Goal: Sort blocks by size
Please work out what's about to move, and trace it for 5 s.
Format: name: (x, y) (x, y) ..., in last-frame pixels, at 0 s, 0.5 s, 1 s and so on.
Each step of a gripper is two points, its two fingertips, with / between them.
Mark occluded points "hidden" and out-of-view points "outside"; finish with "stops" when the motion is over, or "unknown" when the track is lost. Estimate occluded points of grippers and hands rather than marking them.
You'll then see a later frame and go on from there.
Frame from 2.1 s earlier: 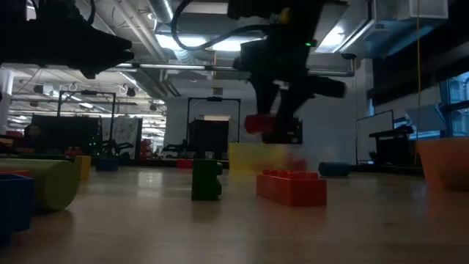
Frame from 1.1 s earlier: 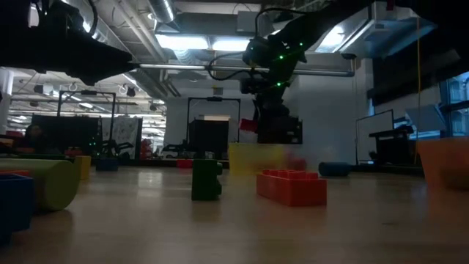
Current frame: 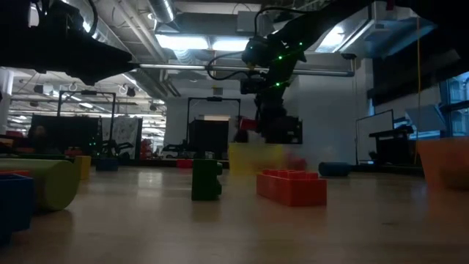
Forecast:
red cylinder block: (251, 125) (253, 136) (261, 166) stops
blue cylinder block: (334, 169) (334, 169) (334, 169) (334, 169) (334, 169) (334, 169) (333, 169) (341, 170) (336, 169) (263, 118) (256, 136)
robot's right gripper: (257, 132)/(256, 127) (259, 131)/(258, 126) (259, 129)/(260, 120) (315, 133)/(310, 129) (348, 116)/(344, 121) (360, 160)/(349, 153) (338, 170)/(330, 161) (346, 179)/(337, 170) (338, 174)/(333, 171) (261, 123)/(260, 121) (241, 131)/(241, 125)

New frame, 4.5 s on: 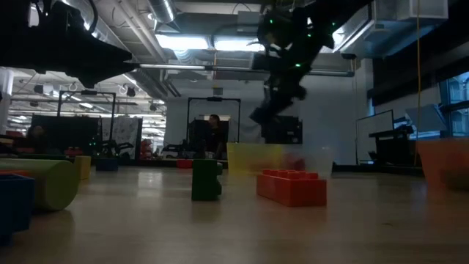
blue cylinder block: (263, 118) (256, 136) (250, 154) (245, 165) stops
small dark blue block: (107, 164) (107, 164) (107, 164) (107, 164) (107, 164) (107, 164) (107, 164) (117, 163) (124, 163) stops
robot's left gripper: (133, 67)/(131, 58) (133, 67)/(132, 56) (135, 63)/(136, 51) (146, 57)/(148, 46) (128, 96)/(130, 93) (116, 136)/(118, 138) (112, 151)/(112, 154) (108, 160)/(106, 164) (105, 165)/(103, 169) (120, 158)/(123, 161) (132, 158)/(137, 159)
robot's right gripper: (261, 123)/(260, 121) (241, 131)/(241, 125) (243, 137)/(244, 129) (245, 137)/(246, 127) (244, 130)/(245, 121) (240, 95)/(240, 93) (279, 91)/(273, 95) (311, 66)/(304, 74) (336, 82)/(331, 92) (331, 102)/(323, 112) (343, 109)/(328, 120)

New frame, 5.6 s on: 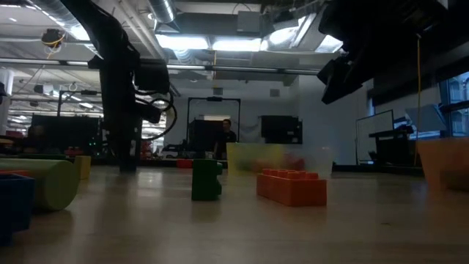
small dark blue block: (128, 164) (147, 144) (84, 64) hidden hidden hidden hidden hidden hidden hidden hidden
long orange-red toy brick: (291, 188) (291, 188) (291, 188) (291, 188) (291, 188) (291, 188) (280, 187) (275, 186) (309, 184) (336, 181) (335, 181)
robot's left gripper: (124, 165)/(124, 167) (144, 147)/(145, 146) (64, 68)/(59, 60) outside outside (83, 101)/(65, 103) (99, 102)/(78, 106) (111, 106)/(95, 110) (121, 106)/(107, 110) (127, 108)/(115, 112) (135, 107)/(123, 111)
robot's right gripper: (345, 88)/(325, 103) (297, 67)/(302, 94) (312, 104)/(328, 134) (301, 115)/(321, 142) (277, 124)/(303, 150) (268, 119)/(302, 141) (258, 157)/(300, 176) (270, 178)/(309, 191) (322, 176)/(350, 175) (316, 149)/(342, 151) (310, 170)/(337, 169)

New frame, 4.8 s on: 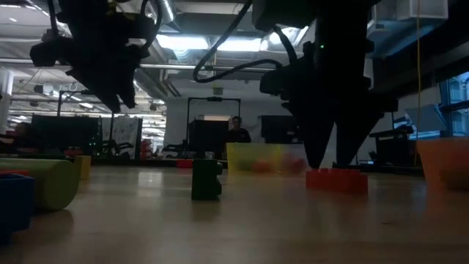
long orange-red toy brick: (336, 181) (334, 181) (332, 180) (339, 172) (374, 131) (424, 106) (466, 106) hidden hidden hidden hidden
robot's left gripper: (132, 108)/(120, 112) (135, 107)/(123, 111) (140, 105)/(129, 109) (160, 96)/(149, 100) (170, 89)/(161, 92) (180, 82)/(172, 84) (209, 64)/(208, 63) (224, 55)/(219, 47) (242, 44)/(235, 28) (240, 54)/(250, 24) (165, 115)/(188, 100)
robot's right gripper: (314, 168)/(340, 168) (308, 158)/(334, 158) (322, 176)/(347, 173) (333, 185)/(347, 183) (392, 120)/(397, 113) (428, 105)/(428, 100) outside outside (456, 123)/(444, 113) (434, 123)/(421, 113) (427, 126)/(402, 117)

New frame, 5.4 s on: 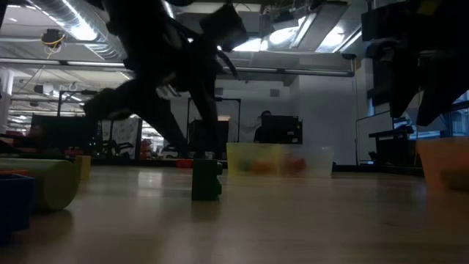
green toy brick: (206, 180) (209, 167) (211, 155) (187, 128) (57, 42) hidden hidden (180, 3) hidden hidden hidden
robot's left gripper: (187, 150)/(212, 136) (194, 172)/(221, 159) (195, 187)/(218, 176) (225, 127)/(235, 118) (100, 27)/(105, 12) outside (89, 37)/(95, 26) outside outside outside outside
robot's right gripper: (421, 126)/(396, 118) (421, 126)/(395, 118) (421, 126)/(395, 118) (468, 129)/(431, 126) outside outside (451, 121)/(421, 125) outside/(260, 16) outside outside outside

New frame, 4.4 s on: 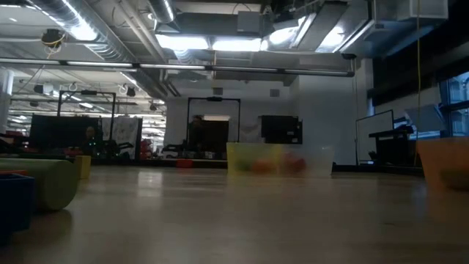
green toy brick: hidden hidden hidden (332, 29) (431, 75) (463, 91) hidden (454, 166) stops
robot's left gripper: outside outside outside (234, 1)/outside (228, 43)/(237, 32) (223, 59)/(233, 52) (215, 71)/(226, 65) (194, 116)/(206, 117) (177, 151)/(189, 154) (184, 153)/(196, 155) (180, 167)/(192, 169)
robot's right gripper: outside outside outside (322, 49)/(318, 56) (452, 86)/(444, 84) outside outside outside outside outside outside

